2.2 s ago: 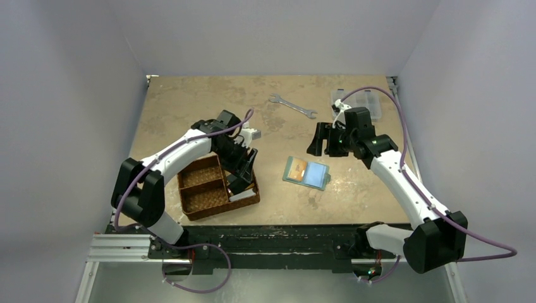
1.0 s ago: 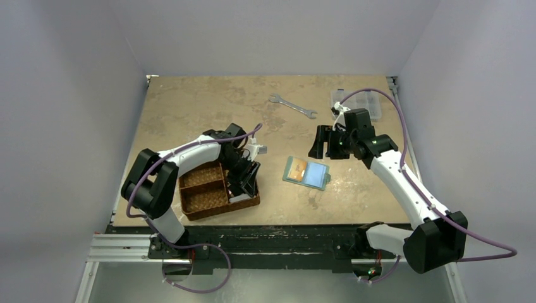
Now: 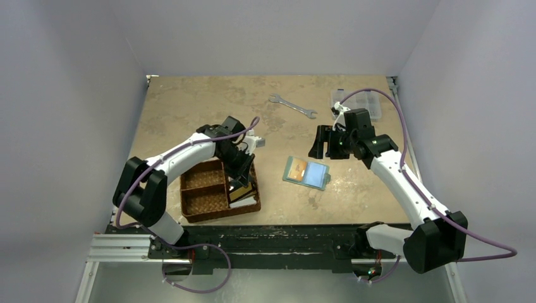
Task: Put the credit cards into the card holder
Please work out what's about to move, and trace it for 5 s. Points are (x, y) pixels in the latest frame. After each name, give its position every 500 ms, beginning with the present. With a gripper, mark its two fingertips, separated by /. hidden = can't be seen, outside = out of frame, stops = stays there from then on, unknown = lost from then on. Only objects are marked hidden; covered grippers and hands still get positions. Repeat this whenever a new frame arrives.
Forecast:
gold credit card: (240, 191) (240, 142) (279, 163) (295, 171) (301, 172) (300, 173) (299, 172) (300, 172) (302, 171) stops
robot's left gripper: (248, 187)/(248, 187) (243, 133)/(243, 133) (278, 152)/(278, 152) (296, 161)/(296, 161) (302, 161)/(302, 161) (300, 164)/(300, 164) (298, 161)/(298, 161) (300, 163)/(300, 163) stops
robot's right gripper: (310, 153)/(326, 154) (312, 150)/(328, 152) (318, 166)/(327, 171) (321, 165)/(325, 167) (319, 170)/(321, 171) stops

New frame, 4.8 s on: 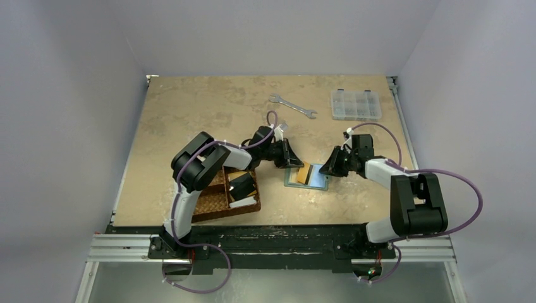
robot's left gripper: (303, 165)/(303, 165) (303, 164)/(303, 164) (303, 164)/(303, 164) (304, 166)/(306, 165) (297, 163)/(306, 164) (297, 168)/(307, 170) (309, 177)/(318, 177) (300, 171)/(310, 173) (304, 174)/(315, 178) (306, 175)/(317, 178) (312, 172)/(316, 173)

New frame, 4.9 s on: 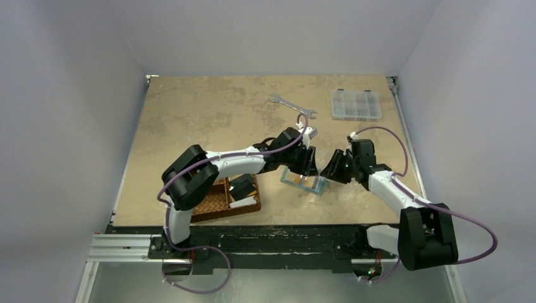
gold credit card: (309, 177) (311, 178) (312, 178) (312, 178) (311, 178) (311, 178) (308, 176) (304, 175) (300, 175) stops
robot's left gripper: (312, 171)/(317, 173) (306, 177)/(308, 177) (304, 178)/(305, 178) (304, 178)/(305, 178) (305, 178)/(305, 178) (305, 178)/(305, 179) (305, 178)/(305, 178) (303, 176)/(305, 177) (282, 148)/(293, 152) (243, 164)/(259, 171) (244, 178)/(257, 186)
robot's right gripper: (321, 173)/(327, 176) (318, 176)/(322, 178) (318, 177)/(322, 179) (318, 176)/(322, 178) (317, 176)/(321, 178) (316, 176)/(320, 178) (311, 174)/(314, 176) (308, 173)/(312, 176) (290, 171)/(298, 174) (300, 159)/(313, 162) (304, 138)/(321, 140)

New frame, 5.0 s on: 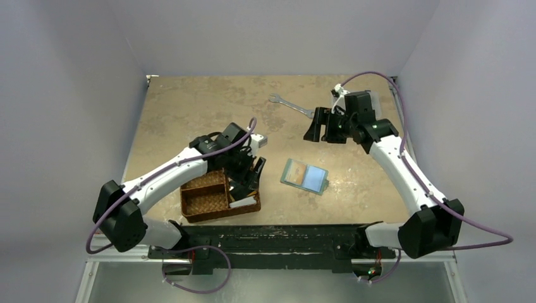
black credit card: (241, 183) (241, 183) hidden hidden (238, 192) (237, 187) (236, 174) (235, 159) (243, 148) (250, 144) (267, 144)
robot's left gripper: (244, 180)/(257, 188) (239, 193)/(251, 197) (243, 198)/(253, 201) (246, 199)/(252, 201) (248, 199)/(251, 199) (245, 187)/(245, 187) (236, 170)/(236, 170) (238, 150)/(238, 150) (239, 136)/(240, 136) (244, 131)/(244, 131) (247, 137)/(249, 137)
robot's right gripper: (305, 137)/(322, 139) (308, 147)/(324, 149) (309, 150)/(325, 151) (309, 151)/(325, 152) (309, 151)/(325, 151) (310, 151)/(325, 151) (310, 151)/(324, 152) (293, 142)/(306, 144) (260, 153)/(264, 156) (259, 150)/(257, 151) (264, 152)/(264, 152)

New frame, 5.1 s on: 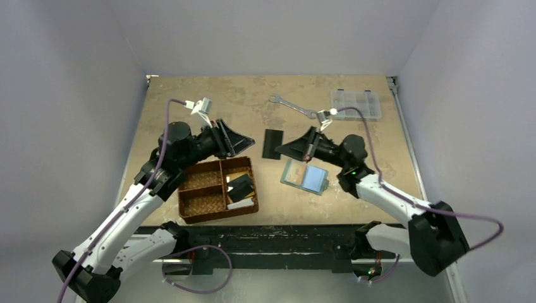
black credit card: (272, 144) (311, 178) (311, 183) (310, 183) (309, 183) (309, 183) (309, 182) (309, 181) (308, 180) (308, 178) (308, 176)
robot's left gripper: (247, 140)/(253, 140) (283, 169)/(288, 170) (295, 169)/(297, 170) stops
robot's right gripper: (277, 149)/(277, 149) (314, 183)/(314, 183) (313, 187)/(313, 187) (312, 187)/(312, 187) (312, 184)/(312, 184) (312, 187)/(312, 187) (312, 184)/(312, 184) stops

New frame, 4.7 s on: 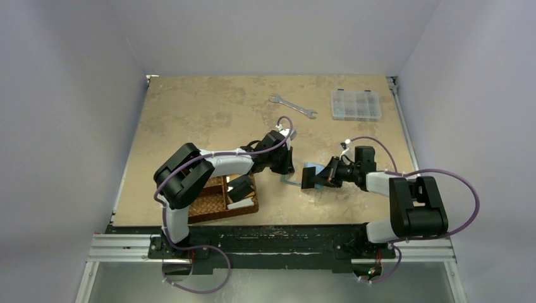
black credit card: (308, 177) (307, 174) (307, 172) (305, 171) (303, 170) (301, 170) (299, 170) (294, 169) stops
robot's left gripper: (293, 171)/(293, 171) (292, 171)/(293, 171) (292, 171)/(292, 171) (292, 171)/(292, 171) (291, 171)/(294, 173) (286, 167)/(288, 168) (285, 169)/(286, 170) (285, 169)/(285, 169) (285, 169)/(285, 169) (284, 170)/(286, 170) (283, 153)/(290, 156)
robot's right gripper: (311, 181)/(311, 181) (310, 177)/(310, 177) (310, 174)/(310, 174) (308, 173)/(308, 173) (309, 170)/(315, 173) (309, 170)/(314, 173) (300, 171)/(304, 172) (296, 170)/(302, 171) (292, 170)/(300, 171) (289, 167)/(300, 167) (295, 165)/(310, 165)

